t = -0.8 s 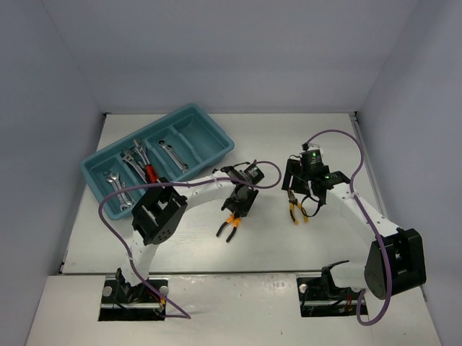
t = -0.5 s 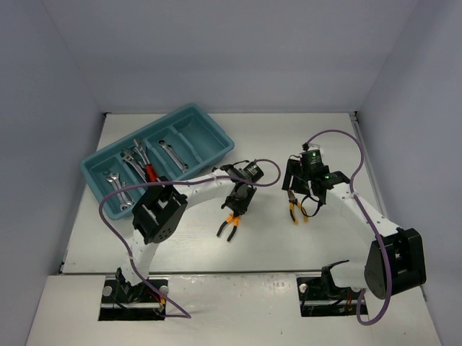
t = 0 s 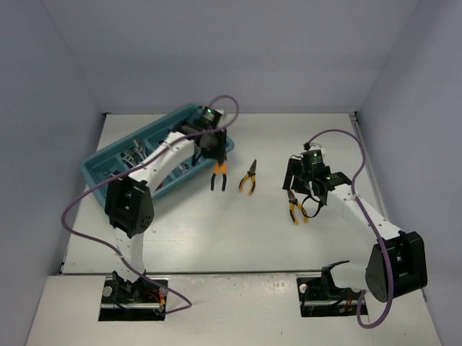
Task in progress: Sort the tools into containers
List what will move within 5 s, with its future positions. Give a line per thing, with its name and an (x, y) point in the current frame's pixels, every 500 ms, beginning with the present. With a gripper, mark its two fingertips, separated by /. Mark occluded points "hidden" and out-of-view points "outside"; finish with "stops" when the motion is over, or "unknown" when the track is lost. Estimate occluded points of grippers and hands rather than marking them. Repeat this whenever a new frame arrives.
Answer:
orange and black pliers: (219, 173) (198, 125) (202, 143) (203, 147) stops
small yellow-handled pliers: (249, 179) (249, 179) (249, 179) (249, 179) (250, 178) (256, 169) (247, 136) (216, 136) (204, 145) stops
robot's left gripper: (219, 159)/(224, 159) (192, 114)/(196, 111) (187, 125)/(203, 118) (171, 148)/(192, 146) (149, 190)/(172, 189) (149, 192)/(172, 191) (146, 189)/(169, 188) (137, 191)/(161, 189) (134, 193)/(159, 191) (141, 183)/(165, 182) (150, 178)/(173, 177)
robot's right gripper: (286, 184)/(303, 188) (287, 187)/(304, 191) (286, 189)/(303, 192) (259, 173)/(273, 174) (253, 183)/(261, 184) (261, 181)/(264, 181) (258, 132)/(261, 130) (222, 133)/(225, 130) (203, 139)/(214, 127) (264, 159)/(278, 155) (284, 206)/(296, 206)

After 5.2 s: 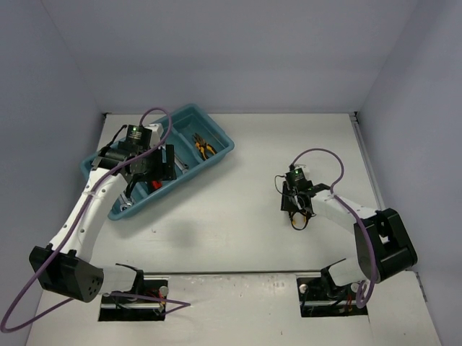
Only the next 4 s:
large yellow-handled pliers: (296, 206) (289, 189) (267, 161) (218, 130) (204, 144) stops
robot's left gripper: (152, 178)/(174, 176) (152, 178)/(174, 177) (148, 177)/(171, 176) (135, 182)/(159, 180) (125, 189)/(150, 186) (112, 193)/(139, 190) (81, 208)/(116, 200) (71, 219)/(109, 207) (75, 224)/(111, 211)
robot's right gripper: (285, 207)/(293, 208) (287, 207)/(290, 208) (260, 154)/(264, 154) (212, 135)/(216, 133) (193, 140)/(204, 135) (217, 135)/(233, 130) (297, 153)/(331, 153) (326, 182)/(360, 182) (327, 188)/(361, 187)

